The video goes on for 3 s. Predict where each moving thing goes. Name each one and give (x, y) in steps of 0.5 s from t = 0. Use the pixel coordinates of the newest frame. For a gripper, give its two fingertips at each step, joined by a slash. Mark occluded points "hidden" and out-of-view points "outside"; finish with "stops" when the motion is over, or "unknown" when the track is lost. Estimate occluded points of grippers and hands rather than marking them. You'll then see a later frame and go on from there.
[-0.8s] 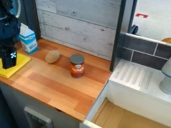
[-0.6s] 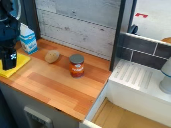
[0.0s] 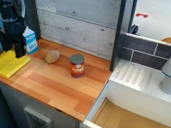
yellow folded cloth: (9, 63) (10, 63) (11, 66) (12, 69) (18, 72) (25, 76) (32, 80)
black robot gripper: (21, 57)/(8, 51) (17, 63)/(4, 57) (15, 68)/(2, 61) (12, 73)/(0, 66) (16, 72)/(4, 65) (22, 70)/(9, 63) (28, 67)/(13, 61)

